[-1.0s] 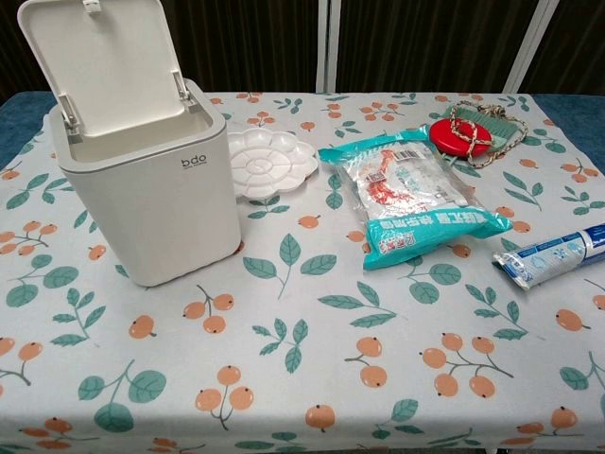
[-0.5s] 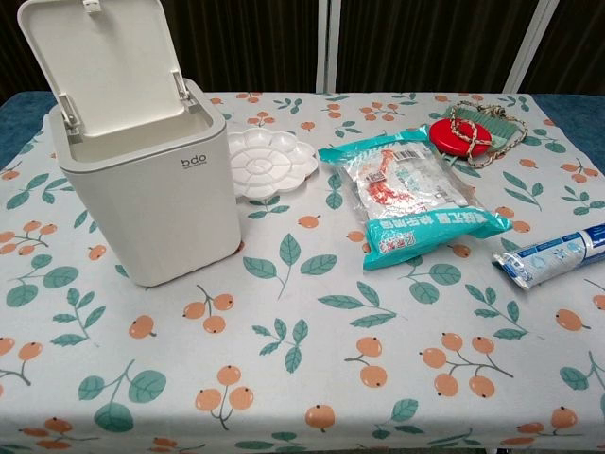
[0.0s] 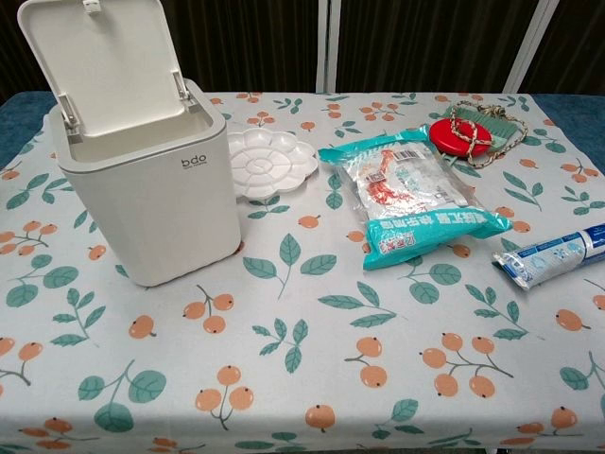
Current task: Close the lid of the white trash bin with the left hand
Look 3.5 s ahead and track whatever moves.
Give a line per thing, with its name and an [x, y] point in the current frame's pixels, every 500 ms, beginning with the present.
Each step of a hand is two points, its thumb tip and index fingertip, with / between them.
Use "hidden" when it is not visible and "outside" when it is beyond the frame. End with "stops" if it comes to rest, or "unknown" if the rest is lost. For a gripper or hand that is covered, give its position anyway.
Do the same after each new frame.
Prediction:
white trash bin lid: [107, 62] [107, 62] [108, 64] [116, 75] [129, 103] [137, 123] stops
left robot hand: outside outside outside [45, 83]/[117, 40] [59, 163]/[132, 88] [67, 225]/[137, 130] [66, 224]/[129, 124] [58, 203]/[115, 103]

